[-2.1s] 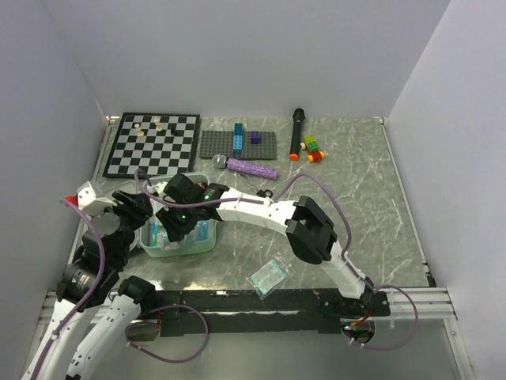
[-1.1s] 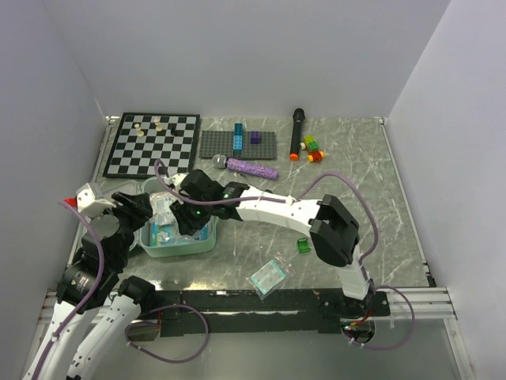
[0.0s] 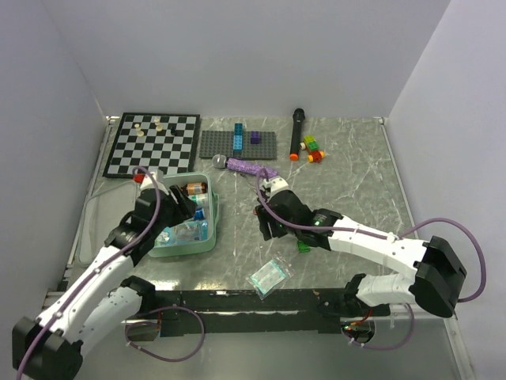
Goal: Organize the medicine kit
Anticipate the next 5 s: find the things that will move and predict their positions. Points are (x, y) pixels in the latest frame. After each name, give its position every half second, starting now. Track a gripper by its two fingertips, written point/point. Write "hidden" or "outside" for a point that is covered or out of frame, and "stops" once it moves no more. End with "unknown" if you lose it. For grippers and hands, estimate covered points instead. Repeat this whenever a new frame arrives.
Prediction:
mint green medicine kit case: (149, 218) (149, 218) (163, 219) (175, 221) stops
robot's left gripper: (181, 209)/(195, 204) (206, 208)/(222, 204) (222, 220)/(234, 220) (236, 233)/(249, 235) (207, 212)/(223, 210) (179, 219)/(196, 213) (178, 220)/(195, 213) (178, 219)/(195, 213) (173, 217)/(190, 210) (166, 218)/(182, 210) (165, 219)/(181, 211)
robot's right gripper: (260, 228)/(277, 220) (266, 230)/(285, 223) (269, 228)/(288, 222) (273, 226)/(291, 221) (251, 211)/(267, 207) (250, 213)/(263, 209) (255, 211)/(263, 209) (263, 210)/(269, 209) (223, 214)/(229, 210) (203, 231)/(209, 225) (214, 223)/(228, 214)

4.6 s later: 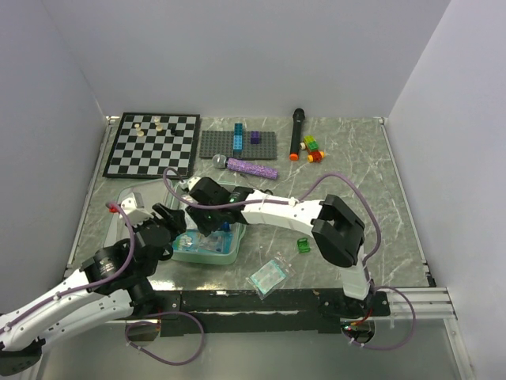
black-handled scissors: (258, 189) (258, 189) (258, 189) (258, 189) (263, 194) (277, 210) (285, 220) stops
robot's left gripper: (165, 219)/(182, 210) (165, 219)/(181, 211) (171, 218)/(188, 210) (172, 217)/(189, 209) (174, 216)/(191, 208) (179, 215)/(197, 208) (182, 215)/(201, 209) stops
robot's right gripper: (201, 231)/(210, 224) (225, 212)/(239, 204) (257, 191)/(265, 189) (251, 188)/(263, 185) (257, 191)/(265, 189) (278, 215)/(285, 214) (269, 203)/(283, 200) (271, 212)/(283, 208) (274, 214)/(283, 211) stops

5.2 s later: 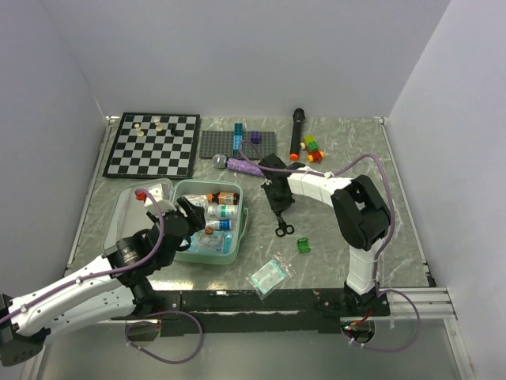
black-handled scissors: (282, 220) (283, 219) (283, 218) (278, 219) (274, 222) (272, 222) (272, 222) (273, 223) (275, 223) (274, 218) (255, 213)
robot's right gripper: (277, 213)/(279, 212) (277, 213)/(279, 212) (278, 210)/(280, 209) (277, 203)/(277, 203) (265, 207)/(282, 203) (266, 213)/(281, 211) (270, 213)/(281, 211) (276, 213)/(279, 212) (277, 213)/(279, 212) (278, 210)/(280, 210) (265, 195)/(267, 195)

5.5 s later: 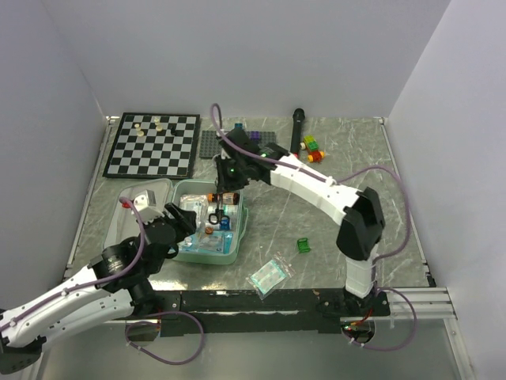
mint green medicine kit case: (176, 222) (176, 222) (176, 222) (176, 222) (176, 222) (202, 223) (204, 224) (207, 227) (208, 227) (216, 221) (220, 218)
small round orange tin: (209, 230) (209, 230) (210, 230) (210, 230) (210, 230) (236, 227) (239, 227) (244, 227) (244, 227) (251, 227) (255, 227)
black-handled scissors: (219, 207) (208, 217) (199, 226) (199, 226) (199, 226) (226, 226) (229, 226) (232, 227) (233, 227) (240, 224) (244, 222)
robot's left gripper: (177, 219)/(194, 212) (171, 221)/(187, 213) (170, 222)/(186, 214) (164, 233)/(183, 218) (169, 243)/(186, 225) (172, 242)/(188, 224) (193, 245)/(214, 234) (195, 261)/(210, 251) (197, 275)/(217, 264) (188, 263)/(205, 247) (192, 253)/(204, 236)
robot's right gripper: (219, 191)/(221, 191) (207, 203)/(209, 203) (196, 210)/(209, 208) (236, 212)/(253, 208) (238, 213)/(249, 211) (261, 204)/(269, 204) (261, 205)/(271, 206) (261, 210)/(271, 210) (264, 211)/(270, 212) (274, 214)/(278, 215) (275, 218)/(283, 219)

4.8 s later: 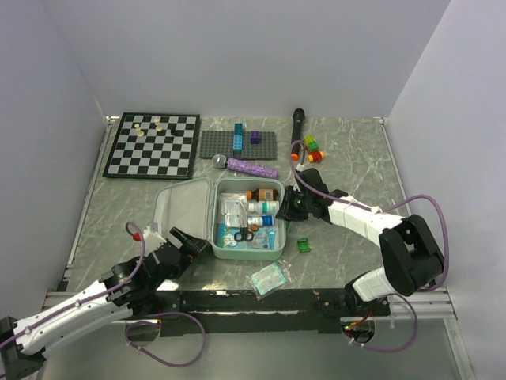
mint green medicine kit case: (220, 218) (218, 217) (214, 215) (222, 199) (232, 196) (235, 196) (236, 197) (236, 198) stops
robot's left gripper: (192, 258)/(205, 241) (192, 250)/(201, 232) (185, 232)/(198, 218) (184, 208)/(206, 203) (183, 182)/(208, 180) (187, 175)/(207, 174) (196, 171)/(208, 172) (198, 172)/(209, 174) (194, 176)/(205, 178) (192, 177)/(203, 178) (189, 180)/(200, 181)
robot's right gripper: (277, 217)/(281, 218) (274, 218)/(283, 220) (273, 220)/(282, 222) (273, 220)/(283, 221) (273, 217)/(283, 218) (282, 211)/(293, 211) (286, 238)/(296, 237) (277, 269)/(289, 266) (280, 269)/(289, 267) (273, 271)/(287, 267) (275, 274)/(279, 272)

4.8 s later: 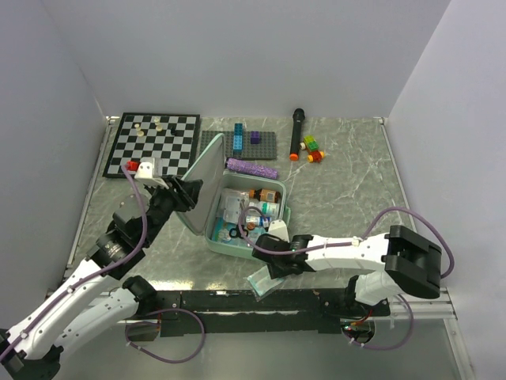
clear bag of teal bandages: (266, 279) (266, 278) (277, 283) (278, 253) (252, 189) (225, 176) (219, 171) (213, 169) hidden hidden hidden
robot's right gripper: (274, 273)/(284, 269) (280, 276)/(280, 276) (288, 276)/(288, 276) (274, 245)/(274, 245) (247, 187)/(247, 187) (224, 167)/(224, 167) (215, 162)/(215, 162) (209, 165)/(209, 165) (207, 174)/(207, 174) (213, 173)/(232, 172) (256, 192)/(277, 189)

